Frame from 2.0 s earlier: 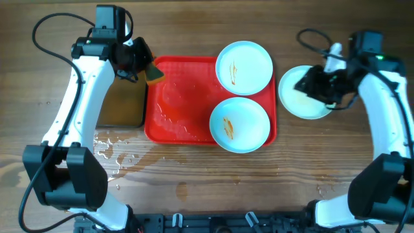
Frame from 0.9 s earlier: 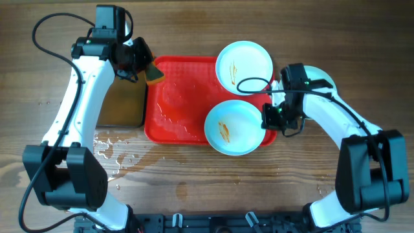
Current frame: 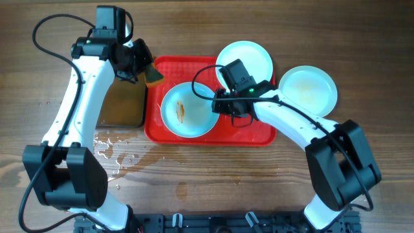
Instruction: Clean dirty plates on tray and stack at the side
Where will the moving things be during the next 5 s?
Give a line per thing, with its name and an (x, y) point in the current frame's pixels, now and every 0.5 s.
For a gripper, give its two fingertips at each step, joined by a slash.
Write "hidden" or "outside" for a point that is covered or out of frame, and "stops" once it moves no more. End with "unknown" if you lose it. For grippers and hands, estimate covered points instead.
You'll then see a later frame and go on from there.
orange and green sponge: (153, 75) (169, 99) (175, 97) (176, 96) (176, 97) (182, 120) (176, 104) (180, 106) (186, 114) stops
light blue plate: (190, 110) (184, 105) (185, 99) (185, 98) (184, 99) (185, 108) (182, 100) (183, 101) (185, 105) stops
robot's left gripper: (147, 63)/(147, 63) (167, 88)/(167, 88) (172, 98)/(172, 98) (173, 110)/(173, 110) (169, 84)/(169, 84) (183, 124)/(183, 124) (168, 89)/(168, 89) (170, 106)/(170, 106) (183, 105)/(183, 105) stops
robot's right gripper: (214, 105)/(225, 107) (211, 109)/(211, 109) (211, 108)/(211, 108) (211, 108)/(212, 108) (210, 105)/(210, 106) (210, 107)/(210, 107) (209, 105)/(209, 105) (208, 106)/(208, 106) (211, 102)/(218, 104) (207, 93)/(233, 99) (209, 92)/(235, 99)

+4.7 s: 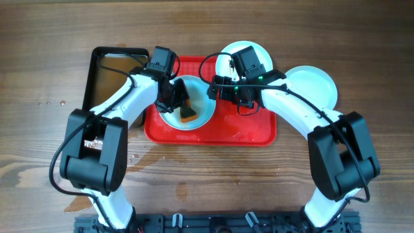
orange and green sponge: (187, 111) (184, 112) (173, 105) (174, 105) (175, 104) (179, 94) (167, 91) (150, 90) (134, 89) stops
light blue plate: (187, 102) (187, 102) (187, 102) (187, 102) (187, 102) (187, 102) (186, 102) (185, 102) (184, 102) (206, 81) (216, 51)
robot's left gripper: (183, 102)/(184, 102) (181, 102)/(181, 102) (170, 95)/(170, 95) (171, 95)/(171, 95) (171, 95)/(171, 95) (178, 91)/(178, 91) (134, 65)/(134, 65) (125, 75)/(125, 75) (129, 79)/(129, 79) stops
robot's right gripper: (209, 92)/(234, 99) (209, 92)/(235, 99) (209, 92)/(235, 99) (209, 92)/(235, 99) (209, 92)/(235, 99) (209, 92)/(235, 99) (206, 90)/(232, 96) (210, 104)/(217, 107) (212, 108)/(212, 109) (235, 77)/(235, 77) (241, 57)/(242, 57)

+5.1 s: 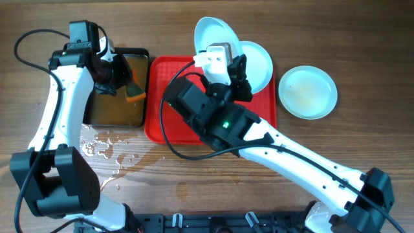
orange and green sponge: (134, 88) (134, 87) (134, 87) (134, 86) (136, 85) (137, 83) (138, 81) stops
light blue plate: (219, 45) (248, 47) (280, 71) (306, 91) stops
light blue plate: (244, 68) (244, 68) (244, 68) (244, 68) (244, 68) (244, 68) (241, 71) (228, 88) (217, 103) (212, 109) (197, 99)
robot's left gripper: (129, 78)/(129, 78) (129, 78)/(129, 78) (129, 77)/(129, 77) (129, 77)/(129, 77) (131, 74)/(131, 74) (133, 71)/(133, 71) stops
robot's right gripper: (244, 56)/(244, 56) (284, 49)/(285, 49) (347, 94)/(347, 95) (318, 89)/(329, 98) (268, 64)/(287, 70) (261, 72)/(280, 78) (254, 79)/(272, 83) (258, 88)/(258, 89) (227, 91)/(238, 90) (235, 95)/(236, 94) (221, 92)/(221, 92)

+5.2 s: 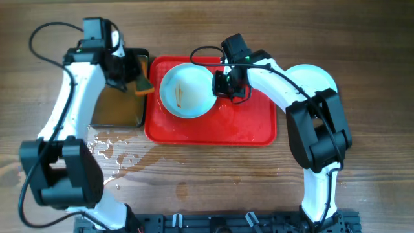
orange and green sponge: (143, 82) (160, 86) (176, 87) (187, 85) (183, 88) (179, 95) (179, 101) (159, 93) (159, 88) (174, 89) (188, 89)
light blue plate: (188, 91) (188, 87) (188, 84) (190, 85) (186, 87) (185, 92) (186, 98) (185, 100) (194, 86) (198, 81) (200, 80)
robot's left gripper: (138, 72)/(138, 72) (162, 71)/(162, 71) (173, 84)/(173, 84) (186, 68)/(186, 68) (182, 91)/(182, 91) (181, 85)/(181, 85) (175, 95)/(175, 95) (157, 82)/(157, 82) (151, 79)/(151, 79) (177, 71)/(177, 71) (183, 81)/(183, 81)
robot's right gripper: (215, 94)/(217, 94) (212, 89)/(216, 90) (213, 91)/(214, 91) (215, 90)/(215, 90) (208, 94)/(208, 94) (219, 90)/(219, 90) (221, 80)/(228, 83) (203, 92)/(215, 95) (216, 94)/(216, 94) (226, 89)/(226, 89) (226, 88)/(226, 88)

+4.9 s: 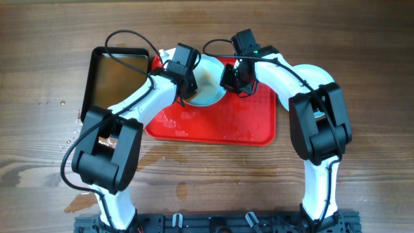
orange and green sponge: (189, 91) (186, 83) (193, 81) (193, 81) (192, 81) (189, 83) (180, 90) (165, 97) (163, 94) (130, 93) (109, 97)
light blue plate: (200, 80) (200, 80) (200, 80) (200, 80) (200, 80) (199, 81) (198, 82) (197, 81) (195, 84) (218, 60) (233, 49)
robot's left gripper: (180, 82)/(180, 82) (181, 63)/(181, 63) (186, 67)/(186, 67) (187, 73)/(187, 73) (194, 83)/(194, 83) (180, 76)/(180, 76) (177, 90)/(177, 90) (161, 86)/(161, 86) (158, 81)/(158, 81) (111, 78)/(111, 78) (96, 85)/(125, 77)
robot's right gripper: (226, 88)/(226, 89) (226, 88)/(226, 88) (225, 88)/(226, 88) (225, 88)/(226, 88) (226, 88)/(226, 88) (225, 88)/(225, 88) (224, 88)/(224, 88) (215, 84)/(225, 87) (223, 88)/(223, 88) (261, 53)/(261, 53) (257, 52)/(257, 52)

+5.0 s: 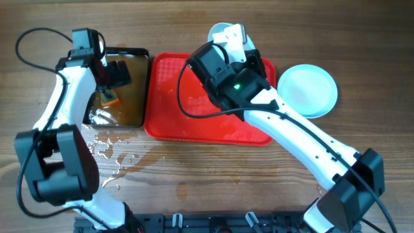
orange and green sponge: (109, 97) (110, 95) (110, 96) (110, 91) (108, 83) (105, 82) stops
light blue plate: (233, 49) (241, 45) (232, 59) (262, 72) (309, 79) (307, 90) stops
robot's left gripper: (96, 85)/(125, 77) (96, 80)/(126, 68) (116, 79)/(147, 70) (135, 75)/(166, 68) (155, 75)/(185, 72) stops
robot's right gripper: (257, 52)/(257, 52) (260, 48)/(261, 48) (252, 60)/(253, 60) (274, 68)/(274, 68) (341, 98)/(341, 98) (325, 95)/(335, 103) (312, 62)/(329, 70) (316, 84)/(351, 92) (320, 78)/(358, 84) (298, 109)/(335, 104) (291, 120)/(326, 116)

